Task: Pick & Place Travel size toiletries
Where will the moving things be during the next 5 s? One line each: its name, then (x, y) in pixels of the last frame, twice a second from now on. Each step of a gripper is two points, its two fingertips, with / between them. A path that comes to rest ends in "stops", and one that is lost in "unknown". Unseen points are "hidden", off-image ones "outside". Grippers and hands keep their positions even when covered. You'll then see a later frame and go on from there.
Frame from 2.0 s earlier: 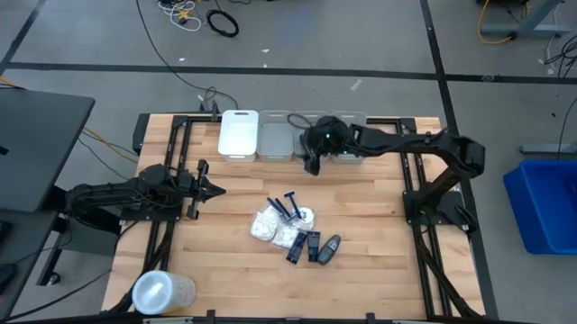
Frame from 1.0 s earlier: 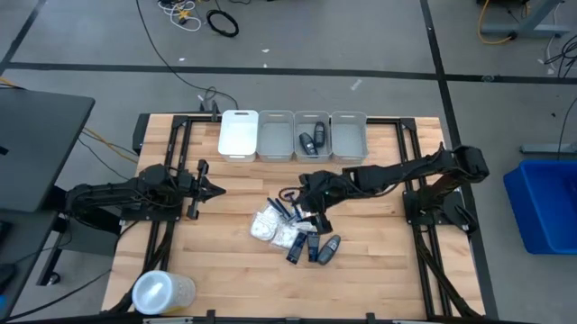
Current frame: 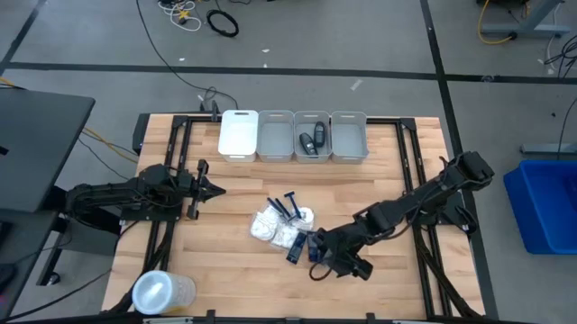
dark gray deodorant bottle: hidden (329, 249) (329, 249) (329, 249) (329, 249) (330, 250) (330, 250) (330, 250) (330, 250) (328, 242) (324, 219)
robot's right gripper: (338, 277)/(320, 263) (335, 270)/(319, 257) (331, 261)/(317, 247) (328, 262)/(315, 249) (335, 260)/(322, 248) (334, 259)/(323, 249) (334, 259)/(324, 249) (334, 258)/(323, 248) (333, 260)/(323, 249) (330, 252)/(320, 240) (324, 232)/(317, 218)

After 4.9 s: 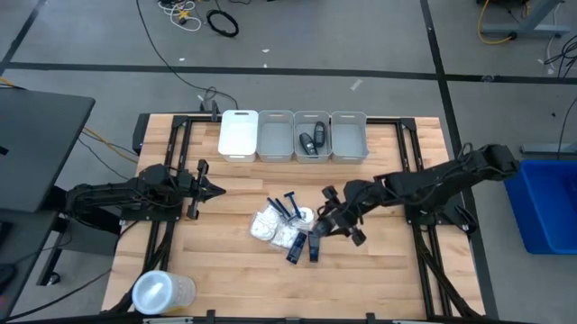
dark gray deodorant bottle: (325, 225) (320, 195) (315, 164) (315, 139) (317, 129) (313, 126) (309, 127) (306, 131) stops
robot's right gripper: (326, 236)/(317, 222) (315, 202)/(313, 188) (308, 171)/(312, 159) (311, 145)/(319, 137) (313, 127)/(323, 120) (304, 123)/(313, 116) (304, 127)/(314, 120) (307, 129)/(317, 121) (303, 131)/(313, 123) (298, 142)/(305, 131) (291, 173)/(293, 160)

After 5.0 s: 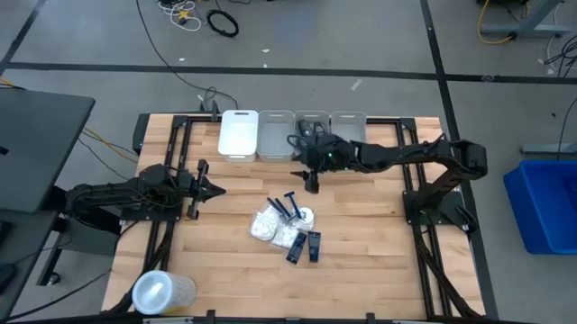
robot's right gripper: (291, 173)/(293, 160) (287, 194)/(286, 181) (288, 218)/(286, 205) (294, 241)/(289, 225) (305, 254)/(298, 236) (317, 257)/(304, 239) (323, 260)/(307, 252) (323, 264)/(308, 258) (325, 268)/(310, 264) (323, 266)/(309, 263) (322, 264)/(309, 262)

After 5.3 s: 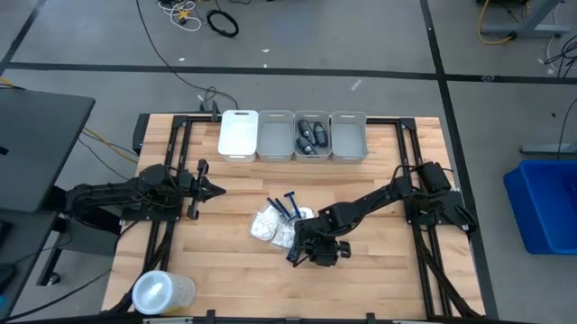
dark navy toiletry tube: (314, 247) (314, 246) (315, 246) (316, 244) (319, 239) (322, 235) (318, 210) (316, 185) (331, 163) (347, 140) (352, 130)
robot's right gripper: (320, 263)/(311, 262) (320, 262)/(312, 260) (322, 260)/(315, 259) (321, 259)/(314, 258) (323, 256)/(315, 254) (327, 250)/(319, 247) (316, 224)/(310, 219) (311, 199)/(306, 192) (312, 161)/(311, 153) (326, 135)/(330, 129) (340, 116)/(346, 113)

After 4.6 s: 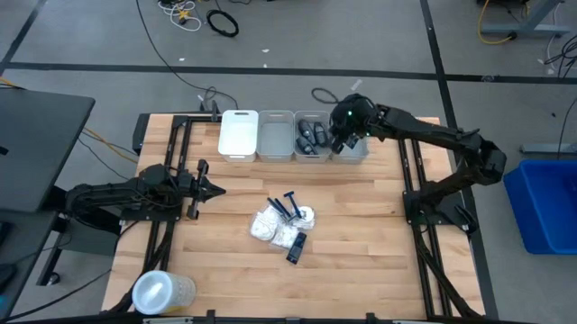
robot's right gripper: (329, 131)/(333, 125) (341, 115)/(348, 112) (344, 119)/(350, 116) (342, 129)/(347, 127) (341, 130)/(348, 127) (339, 131)/(348, 127) (330, 128)/(338, 122) (317, 145)/(323, 137) (310, 164)/(314, 153) (311, 189)/(304, 177) (312, 205)/(300, 195)

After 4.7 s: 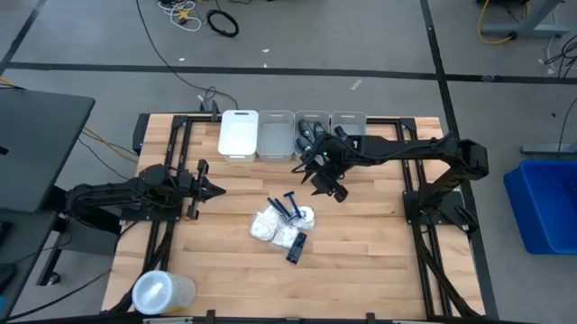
robot's right gripper: (312, 195)/(302, 184) (311, 209)/(299, 199) (312, 225)/(299, 217) (310, 234)/(296, 226) (310, 240)/(297, 233) (311, 244)/(298, 237) stops

